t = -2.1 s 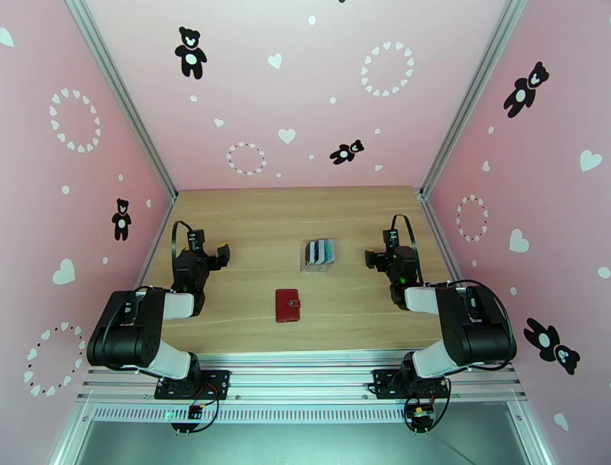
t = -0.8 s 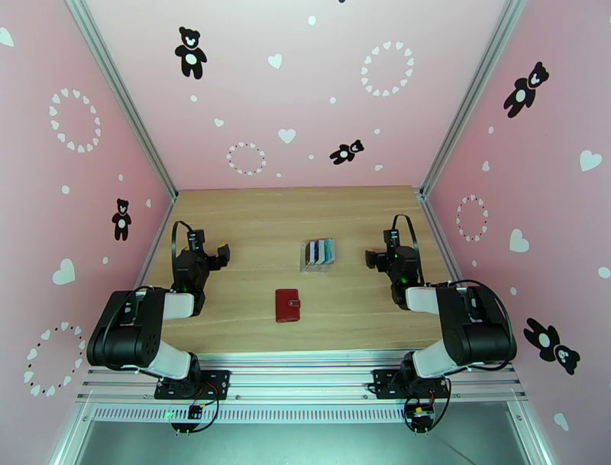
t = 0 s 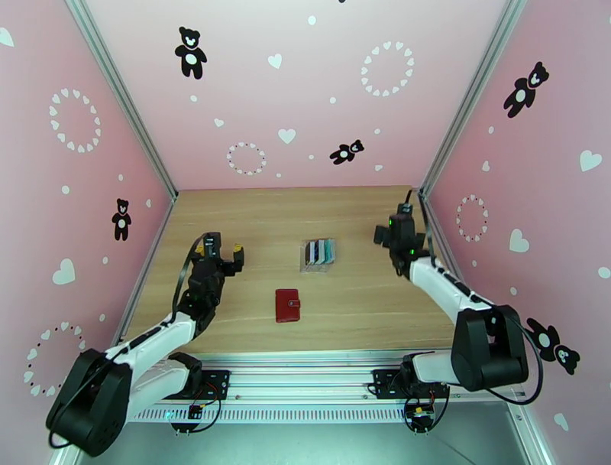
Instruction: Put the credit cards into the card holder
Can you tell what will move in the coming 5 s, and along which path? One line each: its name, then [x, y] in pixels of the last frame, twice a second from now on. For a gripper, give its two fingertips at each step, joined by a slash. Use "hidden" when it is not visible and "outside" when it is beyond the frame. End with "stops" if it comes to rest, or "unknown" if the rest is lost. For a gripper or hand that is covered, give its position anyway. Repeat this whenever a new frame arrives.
left gripper: [201, 247]/[238, 247] [225, 256]/[253, 259] [236, 273]/[257, 279] [245, 293]/[258, 302] [253, 301]/[262, 310] [260, 306]/[266, 314] [260, 307]/[267, 314] [260, 307]/[267, 314] [262, 307]/[268, 313] [267, 305]/[272, 310] [274, 304]/[276, 308]
right gripper: [377, 232]/[410, 237] [349, 249]/[375, 244] [323, 275]/[338, 265] [298, 303]/[300, 289] [290, 311]/[288, 298] [285, 315]/[284, 302] [287, 314]/[286, 302] [289, 313]/[288, 302] [290, 312]/[289, 302] stops

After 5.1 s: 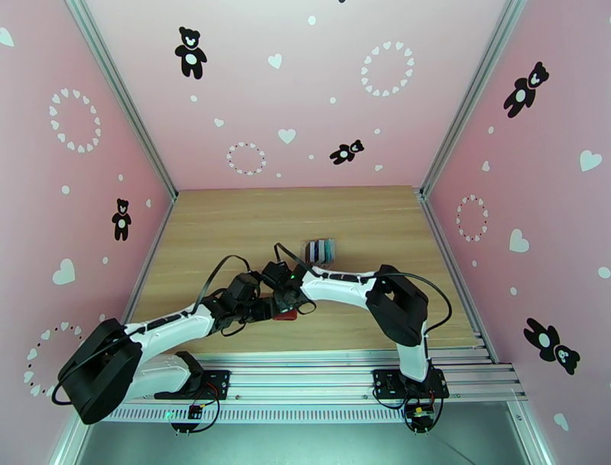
right gripper: [288, 307]/[288, 300] [287, 306]/[287, 300] [287, 305]/[287, 300] [287, 303]/[287, 298] [287, 300]/[287, 296] [291, 300]/[291, 295] [294, 300]/[294, 295] [300, 304]/[300, 300] [305, 306]/[305, 301] [305, 304]/[305, 298] [298, 296]/[298, 290]

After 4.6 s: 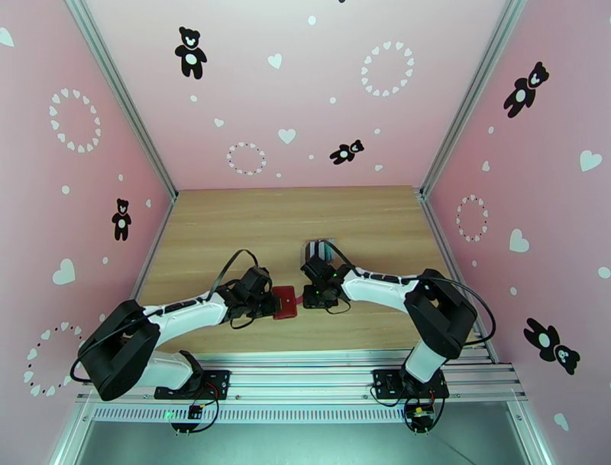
left gripper: [282, 301]/[283, 306] [282, 300]/[283, 305] [282, 300]/[283, 305] [283, 300]/[284, 304] [285, 298]/[286, 303] [286, 297]/[287, 301] [284, 296]/[285, 301] [282, 294]/[283, 299] [274, 295]/[275, 300] [266, 299]/[267, 304] [265, 300]/[265, 305]
right gripper: [305, 303]/[305, 298] [296, 294]/[296, 288] [294, 297]/[294, 291] [293, 300]/[293, 295] [293, 302]/[293, 296] [292, 300]/[292, 295] [291, 300]/[291, 294] [289, 299]/[289, 293] [287, 295]/[287, 290] [280, 291]/[280, 285] [278, 290]/[278, 284]

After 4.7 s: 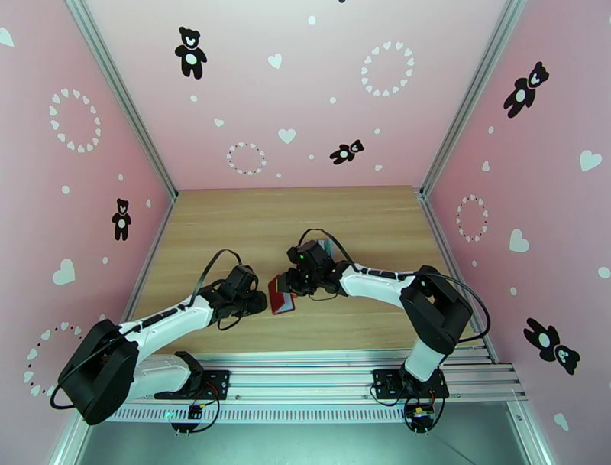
left gripper: [264, 301]/[264, 306] [265, 300]/[266, 304] [267, 298]/[268, 303] [269, 296]/[270, 301] [273, 294]/[274, 299] [274, 294]/[275, 299] [274, 294]/[275, 299] [274, 294]/[275, 299] [272, 294]/[273, 299] [267, 295]/[268, 300] [259, 303]/[260, 307]
right gripper: [277, 289]/[277, 283] [279, 290]/[279, 285] [281, 292]/[281, 286] [283, 293]/[283, 287] [282, 292]/[282, 287] [281, 291]/[281, 285] [279, 289]/[279, 283] [276, 288]/[276, 282] [271, 286]/[271, 281] [266, 287]/[266, 281] [262, 287]/[262, 281]

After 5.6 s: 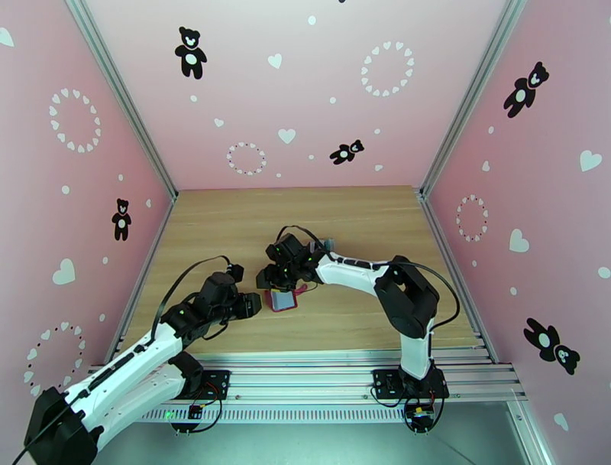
left gripper: [260, 302]/[261, 307] [266, 300]/[267, 305] [264, 299]/[265, 303] [259, 300]/[260, 305] [255, 300]/[256, 305] [261, 297]/[262, 302] [268, 297]/[269, 301] [271, 291]/[272, 296] [276, 289]/[277, 294] [276, 299]/[277, 303] [278, 299]/[279, 304]
right gripper: [258, 287]/[258, 281] [258, 288]/[258, 282] [259, 288]/[259, 282] [267, 291]/[267, 285] [273, 294]/[273, 288] [279, 296]/[279, 290] [284, 294]/[284, 288] [283, 291]/[283, 285] [283, 287]/[283, 281] [284, 286]/[284, 280] [288, 286]/[288, 281]

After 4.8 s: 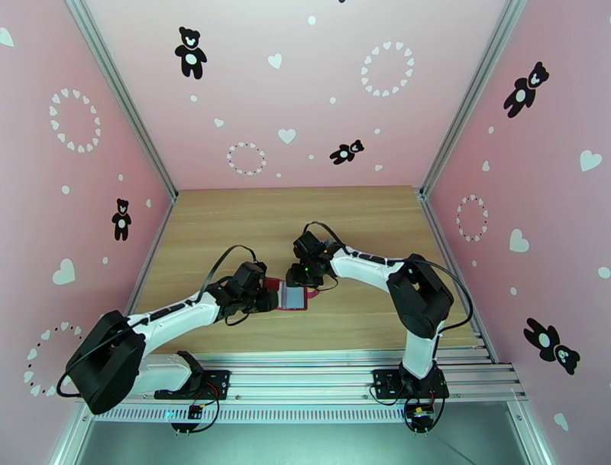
right gripper: [287, 286]/[287, 280] [288, 287]/[288, 281] [288, 288]/[288, 282] [285, 289]/[285, 283] [282, 289]/[282, 283] [278, 289]/[278, 283] [275, 289]/[275, 283] [274, 288]/[274, 282] [279, 283]/[279, 277] [281, 283]/[281, 277] [284, 283]/[284, 277]

